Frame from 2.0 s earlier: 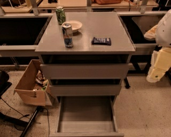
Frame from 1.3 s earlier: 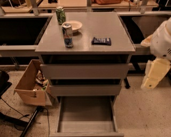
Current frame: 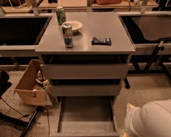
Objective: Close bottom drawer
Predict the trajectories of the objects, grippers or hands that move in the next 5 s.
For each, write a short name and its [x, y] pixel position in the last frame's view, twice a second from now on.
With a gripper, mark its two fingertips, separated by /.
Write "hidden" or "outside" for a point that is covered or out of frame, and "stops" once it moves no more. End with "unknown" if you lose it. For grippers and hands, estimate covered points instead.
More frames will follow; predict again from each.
white gripper with yellow fingers: [128, 104]/[123, 133] [123, 109]/[120, 135] [117, 114]/[116, 136] [112, 117]/[113, 136] [110, 115]/[111, 136] [110, 117]/[111, 136] [112, 125]/[112, 136] [113, 136]/[114, 136] outside outside outside

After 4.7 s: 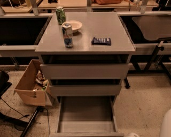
grey drawer: [87, 117] [87, 117] [87, 117] [87, 116] [87, 112] [86, 109] [86, 105] [86, 102] [86, 101] [86, 101] [86, 100]
white gripper with yellow fingers: outside outside outside [104, 135]/[103, 136] [100, 131]/[99, 132] [100, 125]/[99, 127] [99, 119]/[98, 121] [98, 116]/[97, 117] [97, 116]/[97, 118] [97, 115]/[96, 117] [97, 113]/[96, 115]

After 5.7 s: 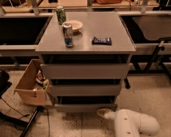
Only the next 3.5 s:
white gripper with yellow fingers: [98, 111]/[97, 112] [98, 110]/[97, 112] [98, 110]/[97, 112] [98, 109]/[97, 114] [100, 104]/[97, 122] [100, 104]/[97, 121] [101, 107]/[99, 118] [102, 109]/[101, 115]

